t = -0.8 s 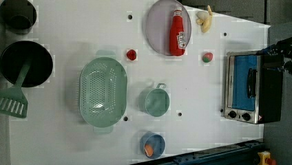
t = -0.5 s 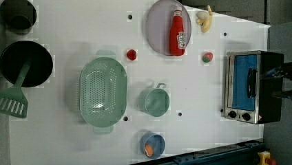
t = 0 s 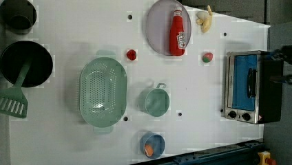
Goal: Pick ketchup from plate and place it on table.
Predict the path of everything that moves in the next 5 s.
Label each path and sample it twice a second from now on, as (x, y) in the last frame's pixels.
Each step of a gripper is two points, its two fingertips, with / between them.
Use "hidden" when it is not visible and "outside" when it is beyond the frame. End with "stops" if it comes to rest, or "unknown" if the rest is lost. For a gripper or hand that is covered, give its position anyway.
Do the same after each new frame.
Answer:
red ketchup bottle: (177, 33) (177, 32) (177, 31) (177, 30) (175, 23) (174, 20) (182, 21) (191, 26) (198, 40) (205, 54) (205, 68)
black robot gripper: (259, 57)/(270, 79) (232, 52)/(243, 68) (205, 47)/(217, 57) (177, 42)/(191, 46) (168, 38)/(179, 41) (168, 36)/(176, 37) (176, 37)/(185, 38) (185, 43)/(194, 44) (191, 57)/(199, 58) (197, 70)/(205, 72) (197, 83)/(205, 85)

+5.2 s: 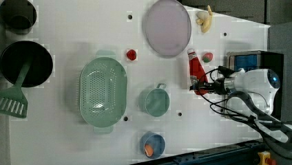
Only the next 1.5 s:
black robot gripper: (190, 88)/(198, 90) (193, 78)/(204, 83) (216, 56)/(230, 67) (253, 34)/(265, 52)

